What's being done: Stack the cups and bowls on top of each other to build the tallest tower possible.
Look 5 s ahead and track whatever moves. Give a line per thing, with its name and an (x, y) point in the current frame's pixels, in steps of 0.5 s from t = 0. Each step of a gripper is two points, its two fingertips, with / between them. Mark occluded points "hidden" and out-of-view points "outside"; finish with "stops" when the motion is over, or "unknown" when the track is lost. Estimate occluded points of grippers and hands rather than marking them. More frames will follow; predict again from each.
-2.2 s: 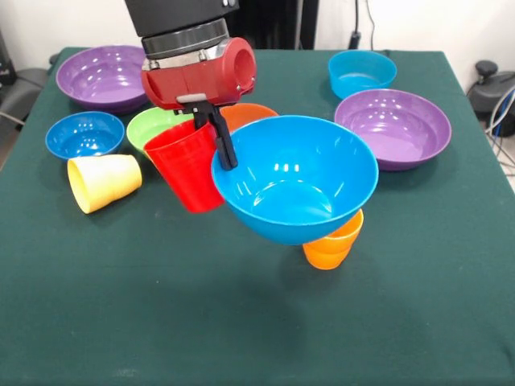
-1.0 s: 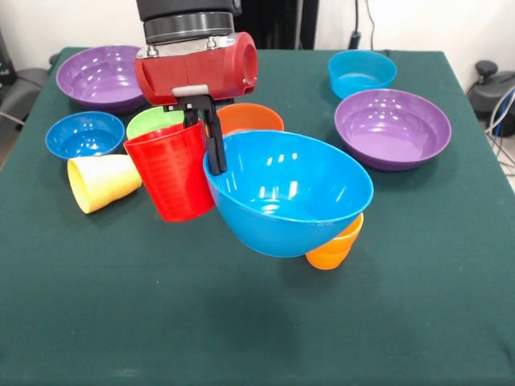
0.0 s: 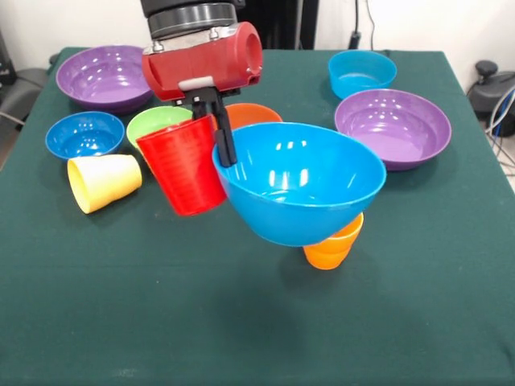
large blue bowl: (299, 183) (317, 179) (335, 178) (358, 178) (375, 164) (362, 144) (345, 138) (338, 144) (334, 150) (340, 133) (350, 136)
red cup: (184, 166) (202, 164) (217, 163) (237, 163) (252, 148) (240, 125) (229, 119) (227, 128) (226, 136) (237, 124) (241, 124)
gripper: (220, 164)/(220, 164) (241, 160)/(241, 160) (256, 160)/(255, 160) (271, 161)/(271, 161) (301, 143)/(300, 143) (282, 120)/(282, 120) (267, 116)/(267, 116) (268, 123)/(268, 123) (262, 137)/(262, 137) (273, 127)/(272, 127) (288, 125)/(287, 125)

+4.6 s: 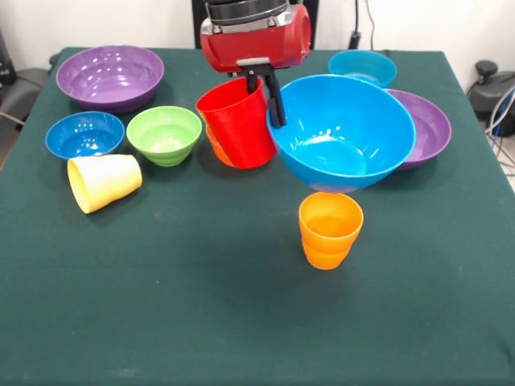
large blue bowl: (341, 133) (353, 137) (340, 160) (323, 183) (332, 198) (359, 202) (386, 186) (398, 171) (383, 166) (356, 165) (329, 166)
red cup: (238, 123) (242, 124) (218, 142) (197, 163) (206, 179) (234, 185) (263, 172) (278, 159) (266, 152) (242, 147) (219, 145)
gripper: (275, 125)/(274, 125) (287, 126)/(287, 126) (263, 146)/(262, 146) (239, 167)/(239, 167) (246, 186)/(245, 186) (276, 192)/(276, 192) (309, 177)/(308, 177) (321, 164)/(320, 164) (309, 156)/(308, 156) (278, 152)/(278, 152) (259, 152)/(258, 152)

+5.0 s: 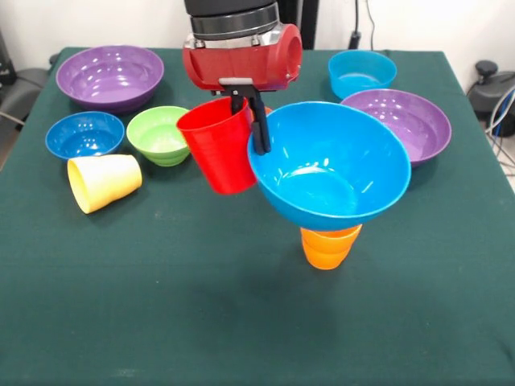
large blue bowl: (329, 166) (325, 171) (326, 172) (325, 172) (318, 173) (314, 182) (320, 190) (333, 194) (349, 192) (356, 192) (356, 195)
red cup: (219, 145) (215, 150) (219, 149) (220, 148) (214, 147) (207, 155) (212, 165) (224, 171) (240, 170) (247, 170) (246, 172)
gripper: (257, 152)/(256, 152) (254, 157)/(253, 157) (257, 156)/(257, 156) (256, 157)/(256, 157) (251, 156)/(250, 156) (244, 164)/(243, 164) (249, 174)/(248, 174) (261, 179)/(260, 179) (281, 177)/(280, 177) (288, 177)/(288, 177) (285, 179)/(285, 179)

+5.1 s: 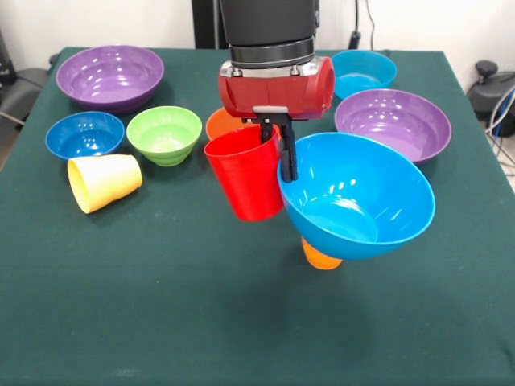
large blue bowl: (356, 195) (356, 204) (356, 203) (351, 201) (334, 187) (336, 170) (342, 154) (331, 149) (326, 156) (331, 163) (333, 164)
red cup: (245, 172) (239, 179) (237, 178) (233, 175) (220, 162) (224, 146) (233, 130) (230, 127) (229, 135) (235, 143) (236, 145)
gripper: (285, 179)/(284, 179) (281, 186)/(280, 186) (280, 185)/(279, 185) (274, 182)/(274, 182) (260, 169)/(260, 169) (265, 153)/(264, 153) (273, 137)/(273, 137) (270, 134)/(269, 134) (262, 139)/(261, 139) (270, 152)/(270, 152) (270, 151)/(270, 151)

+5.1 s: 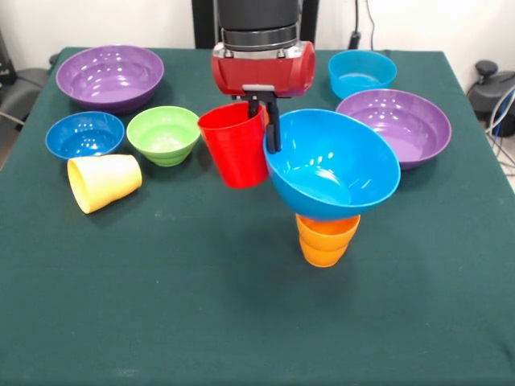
large blue bowl: (332, 164) (322, 166) (331, 172) (341, 173) (351, 175) (371, 177) (378, 179) (376, 182) (368, 183) (360, 183) (344, 183)
red cup: (235, 145) (224, 147) (230, 153) (240, 154) (247, 159) (266, 164) (274, 169) (273, 172) (265, 172) (257, 171) (241, 170)
gripper: (268, 151)/(268, 151) (258, 154)/(258, 154) (268, 158)/(268, 158) (276, 159)/(276, 159) (282, 163)/(282, 163) (306, 167)/(305, 167) (313, 174)/(312, 174) (308, 176)/(307, 176) (301, 175)/(301, 175) (292, 173)/(292, 174) (275, 173)/(274, 173)

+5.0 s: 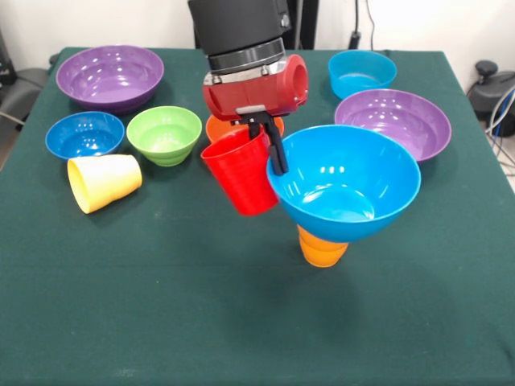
large blue bowl: (344, 183) (340, 183) (339, 183) (338, 182) (334, 175) (332, 168) (327, 168) (320, 168) (320, 169) (333, 167) (349, 167)
red cup: (241, 170) (238, 170) (237, 170) (237, 170) (233, 162) (231, 157) (226, 156) (220, 156) (221, 157) (233, 157) (248, 158)
gripper: (275, 173)/(274, 173) (273, 173)/(272, 173) (272, 173)/(272, 173) (272, 172)/(271, 172) (267, 163)/(267, 163) (267, 158)/(266, 158) (262, 158)/(262, 158) (250, 159)/(250, 159) (256, 159)/(256, 159) (274, 159)/(273, 159) (284, 160)/(283, 160)

